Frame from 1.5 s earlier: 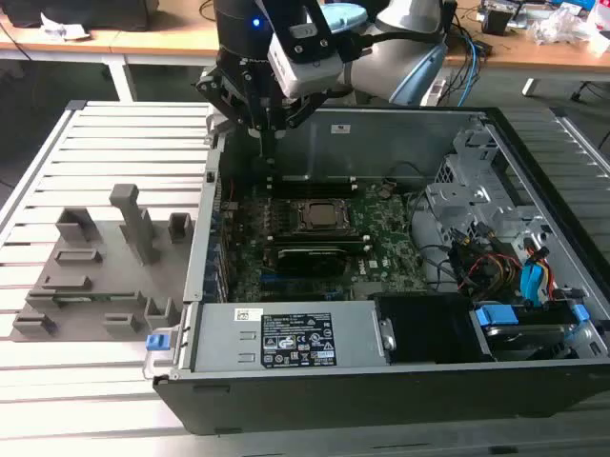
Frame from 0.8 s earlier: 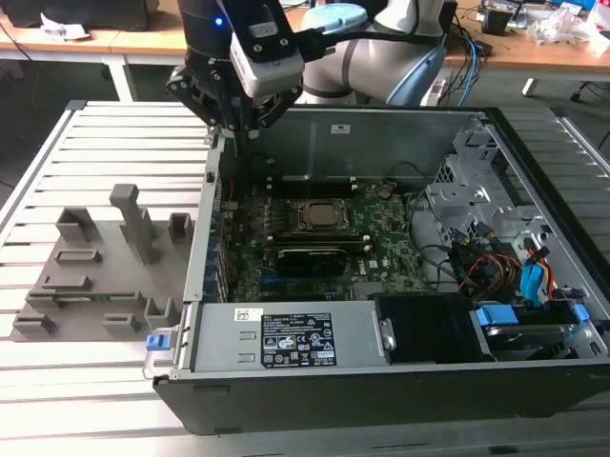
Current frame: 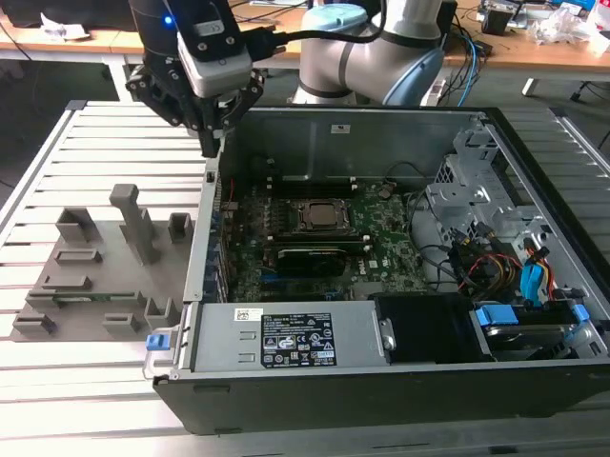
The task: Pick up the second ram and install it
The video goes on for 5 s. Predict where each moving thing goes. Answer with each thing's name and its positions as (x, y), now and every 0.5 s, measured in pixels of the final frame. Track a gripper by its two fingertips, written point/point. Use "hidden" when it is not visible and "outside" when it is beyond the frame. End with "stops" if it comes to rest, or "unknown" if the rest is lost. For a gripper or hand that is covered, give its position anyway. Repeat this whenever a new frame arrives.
gripper: (216, 168)/(215, 168) (195, 168)/(195, 168) (183, 168)/(183, 168) (169, 169)/(169, 169) (152, 169)/(152, 169) (129, 169)/(129, 169) (115, 170)/(114, 170) (94, 170)/(94, 170) (72, 171)/(71, 171) (61, 171)/(61, 171) (61, 171)/(61, 171)

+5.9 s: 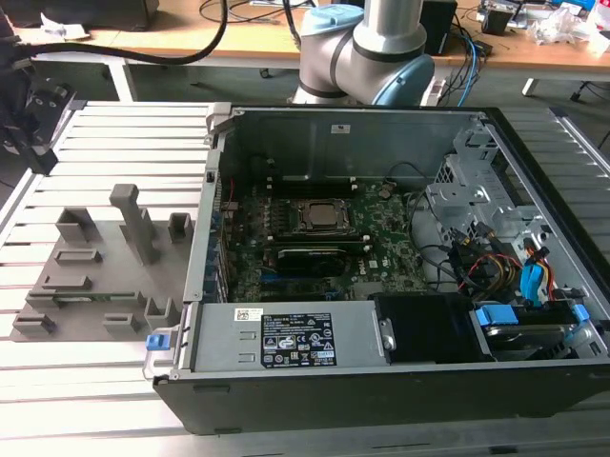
gripper: (55, 185)/(55, 185) (52, 193)/(52, 193) (50, 200)/(49, 200) (45, 211)/(44, 211) stops

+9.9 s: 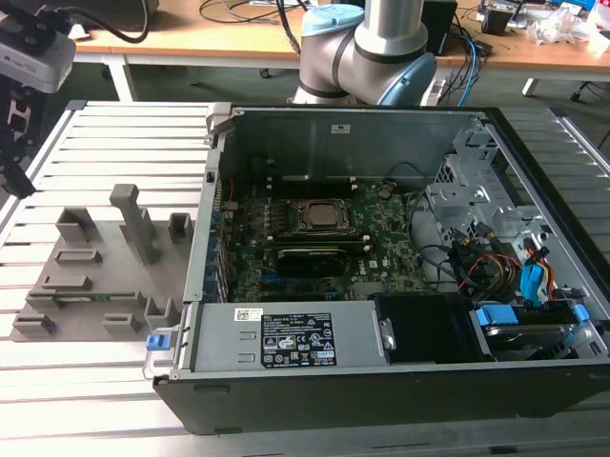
gripper: (35, 211)/(34, 212) (34, 212)/(34, 212) (33, 212)/(33, 213) (33, 213)/(32, 213) (32, 213)/(32, 213) (32, 213)/(31, 214) (32, 213)/(31, 214) (38, 204)/(25, 223) (38, 204)/(25, 224) (36, 205)/(26, 225) (38, 208)/(28, 227)

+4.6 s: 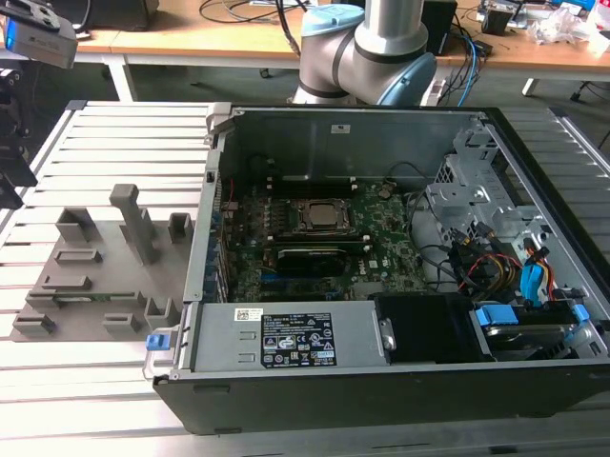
gripper: (36, 205)/(26, 225) (39, 209)/(29, 228) (41, 211)/(31, 231) (43, 214)/(33, 234) (45, 217)/(35, 237) (47, 220)/(37, 239) (49, 223)/(39, 242) (51, 226)/(41, 245) (52, 228)/(43, 247) (54, 230)/(44, 249) (55, 232)/(46, 251)

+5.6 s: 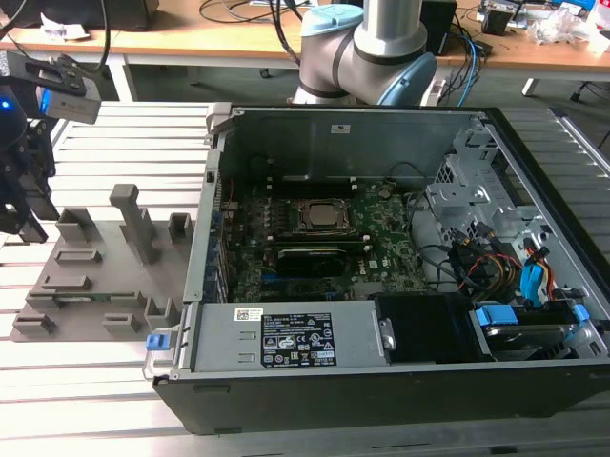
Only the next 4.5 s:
gripper: (57, 235)/(48, 254) (59, 237)/(50, 257) (61, 240)/(52, 259) (63, 244)/(55, 263) (66, 248)/(58, 267) (67, 250)/(59, 268) (69, 252)/(61, 271) (71, 255)/(63, 273) (73, 258)/(65, 276) (74, 260)/(67, 278)

